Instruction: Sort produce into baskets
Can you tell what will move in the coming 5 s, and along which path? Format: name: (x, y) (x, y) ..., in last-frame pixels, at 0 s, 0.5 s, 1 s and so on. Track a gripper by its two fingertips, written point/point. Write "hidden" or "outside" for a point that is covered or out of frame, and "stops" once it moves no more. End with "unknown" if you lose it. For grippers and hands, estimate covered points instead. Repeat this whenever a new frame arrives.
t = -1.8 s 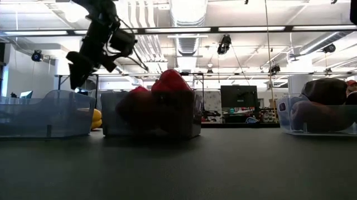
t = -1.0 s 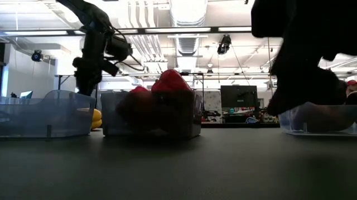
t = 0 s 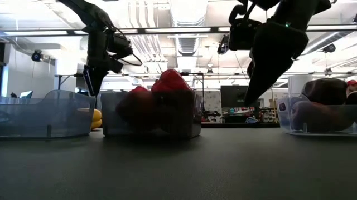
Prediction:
yellow bell pepper: (89, 118) (89, 118) (87, 118) (87, 116) (79, 79) (57, 68) (27, 88) (8, 104) (6, 116) stops
left gripper: (93, 97)/(96, 96) (84, 110)/(90, 107) (79, 118)/(86, 116) (79, 118)/(87, 116) (75, 81)/(81, 78) (53, 68)/(57, 65) (20, 86)/(26, 84) (0, 94)/(8, 95) (0, 89)/(11, 92) outside outside
right gripper: (244, 102)/(247, 106) (247, 96)/(259, 108) (271, 89)/(277, 106) (261, 92)/(268, 105) (245, 96)/(251, 103) (243, 97)/(248, 100) (250, 94)/(254, 96) (253, 85)/(259, 84) (251, 64)/(262, 59) (222, 51)/(234, 54) (193, 39)/(206, 49)

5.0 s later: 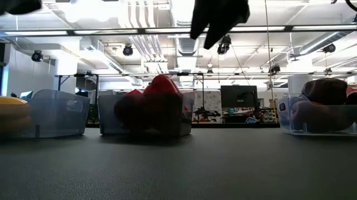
yellow bell pepper: (3, 116) (3, 116) (3, 116) (3, 116) (3, 116) (3, 116) (3, 116) (8, 116) (12, 117) (8, 117) (8, 117)
yellow bell pepper: hidden hidden hidden hidden hidden hidden (64, 71) (53, 84) (53, 85) (53, 113) (52, 115)
clear plastic basket: (35, 115) (35, 115) (35, 115) (35, 115) (35, 115) (35, 115) (35, 115) (38, 115) (42, 116) stops
left gripper: outside outside outside outside outside outside (50, 84)/(70, 71) (35, 82)/(62, 74) (42, 33)/(70, 40) (50, 0)/(80, 19) (48, 0)/(81, 5)
right gripper: (193, 39)/(206, 49) (219, 30)/(228, 36) (244, 20)/(250, 24) (256, 17)/(260, 19) (260, 17)/(264, 20) (247, 20)/(253, 28) (212, 36)/(227, 47) (193, 48)/(212, 54) (219, 27)/(235, 29) (268, 8)/(287, 4) (288, 13)/(307, 1)

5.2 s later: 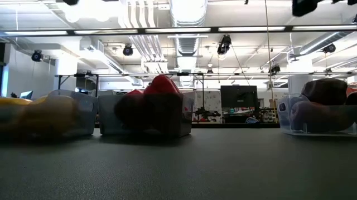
left gripper: (47, 0)/(81, 0) (65, 0)/(101, 22) (67, 1)/(95, 29) (61, 19)/(92, 45) (61, 25)/(92, 50) stops
right gripper: (296, 15)/(315, 0) (308, 23)/(309, 0) (306, 37)/(305, 0) (305, 55)/(294, 13) (305, 64)/(287, 31) (304, 66)/(284, 39) stops

